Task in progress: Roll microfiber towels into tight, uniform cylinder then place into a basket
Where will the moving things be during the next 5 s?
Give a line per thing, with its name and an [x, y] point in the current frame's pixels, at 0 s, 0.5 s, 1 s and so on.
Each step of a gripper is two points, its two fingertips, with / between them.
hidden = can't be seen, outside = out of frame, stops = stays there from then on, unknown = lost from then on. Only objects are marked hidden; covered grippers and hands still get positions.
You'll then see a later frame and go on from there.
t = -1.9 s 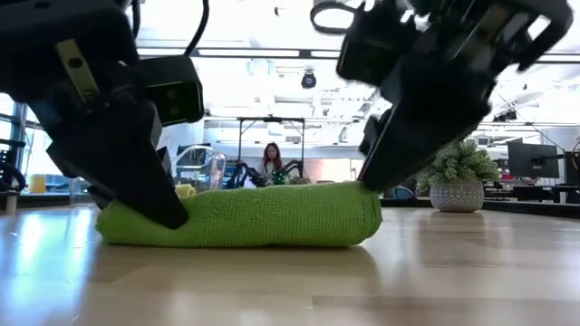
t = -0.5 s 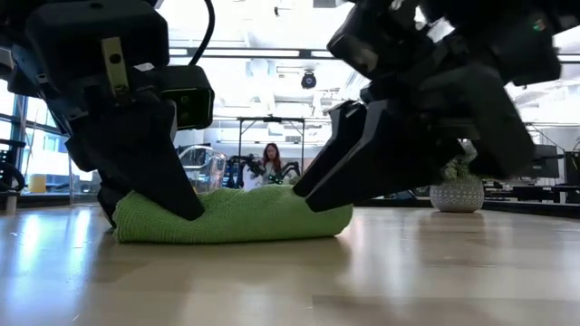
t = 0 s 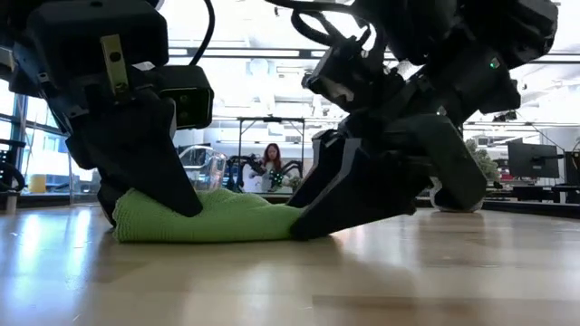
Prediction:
rolled green microfiber towel: [227, 217] [224, 216] [220, 210] [221, 214] [233, 213] [245, 213] [237, 211] [230, 210] [222, 208] [217, 207] [222, 214]
left gripper: [196, 213]/[187, 209] [113, 211]/[141, 172] [177, 98]/[170, 72] [146, 213]/[172, 191] [169, 215]/[179, 201] [192, 217]/[186, 210] [180, 195]/[179, 181] [168, 173]/[173, 153] [156, 151]/[167, 124] [143, 151]/[171, 142] [157, 215]/[180, 195]
right gripper: [296, 234]/[287, 210] [279, 222]/[287, 213] [279, 216]/[292, 210] [278, 213]/[291, 208] [319, 168]/[315, 168] [359, 122]/[340, 128] [333, 155]/[324, 156] [308, 187]/[308, 184] [282, 220]/[292, 212] [276, 216]/[289, 210] [275, 215]/[289, 209]

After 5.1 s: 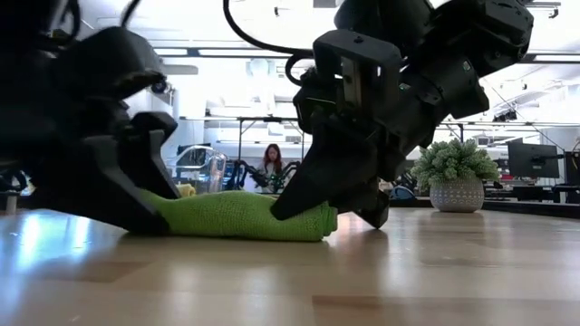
rolled green microfiber towel: [224, 216] [234, 213] [244, 210] [259, 210] [273, 208] [274, 209] [276, 217] [280, 214] [280, 213] [268, 216] [236, 208]
left gripper: [161, 230]/[182, 206] [174, 224]/[184, 207] [187, 218]/[185, 208] [198, 198]/[191, 190] [191, 143]/[198, 120] [182, 155]/[208, 132] [202, 209]/[221, 194] [220, 211]/[219, 204] [225, 203]/[215, 200] [193, 198]/[182, 197] [196, 149]/[192, 122]
right gripper: [275, 215]/[289, 209] [293, 201]/[297, 192] [310, 187]/[304, 174] [329, 201]/[329, 191] [343, 218]/[353, 213] [337, 215]/[350, 212] [332, 215]/[344, 211] [336, 149]/[339, 144] [329, 176]/[333, 168] [318, 219]/[326, 210] [287, 216]/[298, 210]

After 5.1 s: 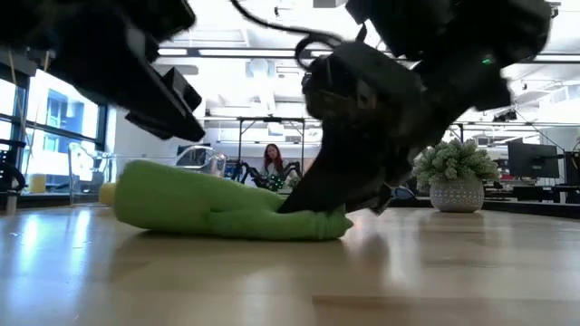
rolled green microfiber towel: [228, 206] [233, 209] [238, 212] [243, 215] [255, 209] [263, 209] [277, 206] [295, 200] [295, 194] [282, 198] [266, 204]
left gripper: [199, 138]/[197, 103] [202, 164]/[200, 138] [204, 191]/[204, 173] [207, 218]/[208, 208] [221, 214]/[217, 206] [237, 210]/[230, 202] [253, 200]/[245, 194] [269, 186]/[259, 181] [271, 173]/[260, 171] [254, 185]/[247, 179] [233, 204]/[230, 191]
right gripper: [280, 214]/[291, 209] [289, 215]/[296, 206] [298, 216]/[302, 202] [306, 216]/[307, 198] [285, 169]/[281, 158] [308, 200]/[300, 185] [333, 221]/[321, 202] [339, 197]/[323, 185] [392, 224]/[379, 207] [381, 204]/[372, 190] [354, 172]/[348, 163]

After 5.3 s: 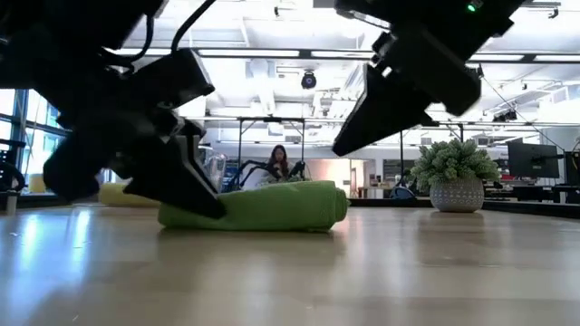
rolled green microfiber towel: [256, 207] [256, 208] [254, 210] [248, 211] [239, 207] [230, 210] [234, 208] [234, 192] [224, 114] [194, 117] [171, 147]
left gripper: [220, 215]/[220, 198] [225, 215]/[221, 204] [219, 214]/[216, 203] [216, 197]/[220, 188] [222, 158]/[243, 152] [231, 222]/[246, 194] [240, 220]/[243, 202] [248, 189]/[239, 181] [234, 109]/[223, 104] [201, 115]/[191, 111] [178, 146]/[169, 141]
right gripper: [338, 153]/[334, 148] [303, 174]/[300, 163] [295, 217]/[296, 200] [288, 228]/[292, 212] [276, 224]/[283, 211] [268, 222]/[276, 210] [337, 190]/[336, 182] [391, 123]/[385, 117] [445, 105]/[439, 100] [456, 123]/[451, 118] [463, 142]/[458, 137]

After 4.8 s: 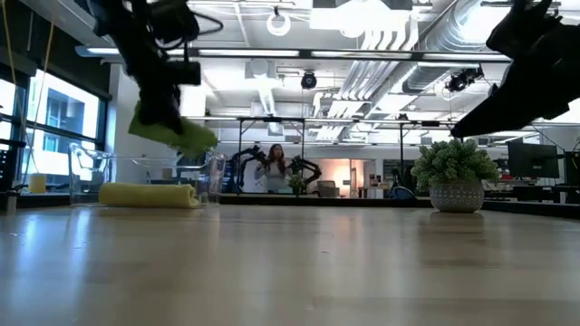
rolled green microfiber towel: [172, 132] [169, 168] [177, 176] [179, 173] [182, 170] [182, 173] [181, 181] [181, 188] [184, 188] stops
clear plastic basket: [147, 177] [147, 177] [154, 177] [158, 177] [162, 177] [164, 178] stops
rolled yellow microfiber towel: [150, 196] [150, 196] [155, 196] [158, 196] [161, 196] [164, 196] stops
left gripper: [179, 132]/[169, 128] [176, 167]/[169, 160] [184, 176]/[178, 168] [186, 173]/[180, 165] [188, 170]/[181, 162] [187, 171]/[184, 164] [185, 176]/[188, 171] [189, 172]/[196, 166] [216, 128]/[217, 114] [242, 85]/[238, 62] [213, 51]/[231, 20]
right gripper: [455, 135]/[451, 130] [474, 152]/[469, 148] [501, 166]/[495, 160] stops

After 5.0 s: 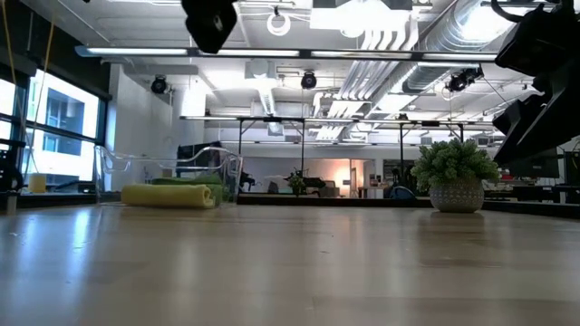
right gripper: [501, 166]/[495, 160] [462, 86]/[464, 80] [465, 72]/[473, 66] outside outside outside outside outside outside outside outside

